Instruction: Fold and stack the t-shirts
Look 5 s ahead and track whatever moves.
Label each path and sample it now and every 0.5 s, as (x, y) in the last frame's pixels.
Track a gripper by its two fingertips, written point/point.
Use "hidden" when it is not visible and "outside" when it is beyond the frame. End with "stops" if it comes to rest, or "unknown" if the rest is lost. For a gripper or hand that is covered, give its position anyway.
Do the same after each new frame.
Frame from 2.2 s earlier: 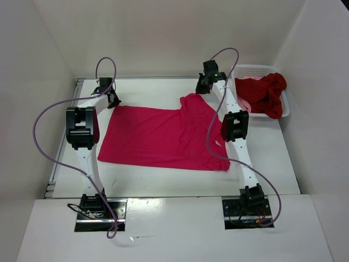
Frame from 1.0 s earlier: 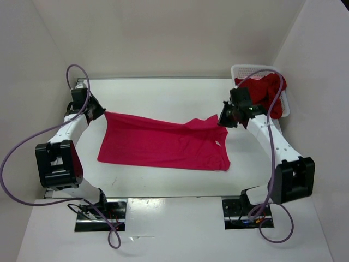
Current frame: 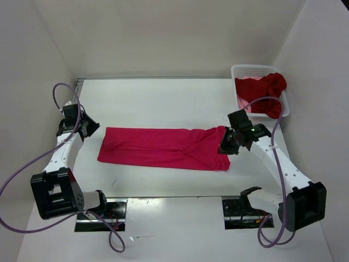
robot's left gripper: (96, 127)/(99, 125) (119, 135)/(121, 133) (116, 145)/(118, 143) (111, 141)/(113, 139) (122, 138)/(125, 137) (122, 141)/(124, 140) (116, 145)/(118, 143) (115, 141)/(117, 139) (114, 138)/(117, 136) (115, 138)/(118, 136) (123, 134)/(126, 132)
robot's right gripper: (217, 152)/(217, 152) (191, 140)/(196, 141) (188, 146)/(189, 146) (179, 165)/(182, 165) (189, 149)/(192, 149) (193, 158)/(199, 159) (189, 156)/(192, 157) (189, 158)/(193, 159) (188, 160)/(188, 160) (176, 168)/(181, 169) (192, 150)/(192, 150)

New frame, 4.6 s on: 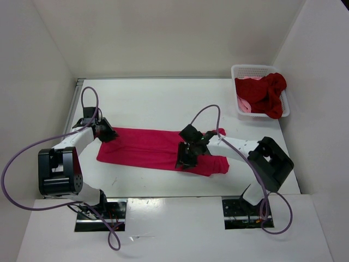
magenta t-shirt: (165, 150) (165, 151) (165, 151) (165, 151) (165, 151) (165, 151) (165, 151) (165, 151) (164, 150) (161, 145) (157, 139)
robot's left gripper: (116, 137)/(118, 135) (127, 132)/(129, 131) (126, 129)/(129, 127) (112, 127)/(114, 124) (107, 128)/(109, 125) (131, 126)/(134, 123) (116, 130)/(118, 127) (128, 125)/(131, 123) (125, 136)/(127, 133) (127, 112)/(127, 112) (135, 118)/(135, 118)
robot's right gripper: (176, 168)/(182, 169) (200, 146)/(200, 146) (217, 132)/(221, 134) (218, 135)/(218, 135) (222, 136)/(223, 137) (215, 140)/(215, 140) (221, 144)/(222, 145) (213, 144)/(213, 144) (215, 151)/(215, 152) (203, 146)/(203, 146) (183, 118)/(183, 118)

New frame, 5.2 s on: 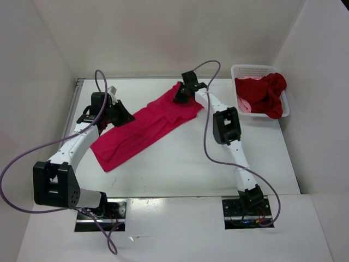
magenta t-shirt: (146, 128) (145, 126) (145, 126) (148, 127) (155, 132) (170, 141) (172, 140) (171, 135) (168, 130) stops
robot's left gripper: (134, 119)/(135, 119) (133, 121)/(134, 120) (124, 119)/(125, 118) (125, 122)/(125, 122) (132, 122)/(134, 121) (146, 111)/(153, 108) (160, 99)/(162, 98) (160, 88)/(160, 88) (142, 109)/(147, 106) (140, 151)/(140, 151) (136, 176)/(144, 170)
robot's right gripper: (173, 102)/(173, 102) (163, 87)/(168, 89) (141, 157)/(147, 158) (133, 151)/(136, 153) (163, 159)/(163, 159) (186, 162)/(187, 162) (187, 160)/(190, 161) (192, 156)/(194, 157) (193, 158)/(197, 159) (191, 169)/(192, 170) (185, 180)/(189, 182)

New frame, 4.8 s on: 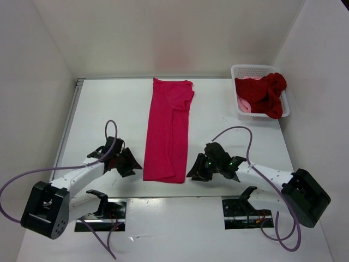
magenta t-shirt: (168, 130) (168, 130) (168, 130) (170, 135) (171, 124) (172, 120) (172, 116) (172, 116) (172, 116) (170, 120) (169, 122)
robot's left gripper: (135, 173)/(142, 168) (140, 177)/(145, 173) (144, 177)/(145, 176) (146, 179)/(146, 179) (143, 147)/(143, 147) (152, 117)/(152, 117) (147, 119)/(148, 118) (159, 122)/(160, 121) (158, 142)/(160, 142) (157, 147)/(158, 146) (152, 146)/(155, 145)
robot's right gripper: (187, 176)/(191, 178) (181, 180)/(185, 182) (182, 178)/(183, 179) (185, 187)/(185, 187) (193, 148)/(193, 148) (195, 122)/(195, 122) (193, 120)/(193, 120) (191, 114)/(191, 114) (169, 124)/(169, 124) (165, 116)/(165, 116) (171, 118)/(171, 118)

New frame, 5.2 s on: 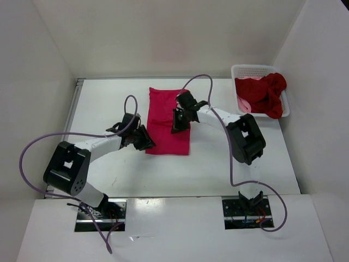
magenta t-shirt: (168, 122) (168, 121) (168, 121) (168, 121) (168, 121) (167, 123) (168, 129) (171, 134) (173, 129) stops
robot's left gripper: (153, 147)/(155, 145) (153, 149)/(156, 148) (142, 147)/(150, 142) (143, 156)/(151, 151) (146, 153)/(150, 151) (148, 151)/(148, 151) (143, 161)/(143, 161) (150, 123)/(150, 123) (151, 115)/(155, 113) (157, 119)/(161, 117) (155, 143)/(159, 140)
robot's right gripper: (172, 133)/(172, 133) (169, 117)/(169, 117) (179, 124)/(179, 124) (187, 152)/(187, 152) (186, 146)/(191, 148) (187, 153)/(187, 153) (184, 174)/(184, 174) (194, 122)/(194, 122) (194, 114)/(194, 114) (187, 119)/(187, 119) (181, 146)/(181, 146)

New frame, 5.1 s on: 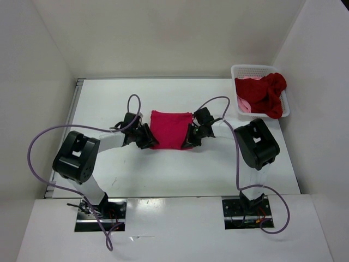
magenta t-shirt: (171, 130) (171, 132) (171, 132) (175, 130) (129, 86) (86, 93) stops
dark red t-shirt: (263, 94) (263, 94) (263, 94) (263, 94) (263, 94) (263, 94) (263, 94) (262, 95) (261, 95) (260, 93) (263, 85)
robot's left gripper: (154, 146)/(158, 143) (145, 136)/(156, 130) (150, 134)/(160, 128) (162, 130)/(163, 130) (121, 84)/(121, 83) (93, 118)/(99, 105) (134, 112)/(134, 112) (169, 138)/(169, 138) (169, 144)/(169, 143) (169, 140)/(171, 140) (163, 123)/(174, 120)
robot's right gripper: (181, 147)/(181, 147) (181, 125)/(181, 125) (178, 119)/(179, 120) (191, 104)/(198, 107) (205, 123)/(211, 128) (204, 124)/(211, 128) (222, 102)/(222, 102) (265, 98)/(270, 104) (256, 95)/(261, 103) (250, 95)/(250, 95) (263, 40)/(263, 40)

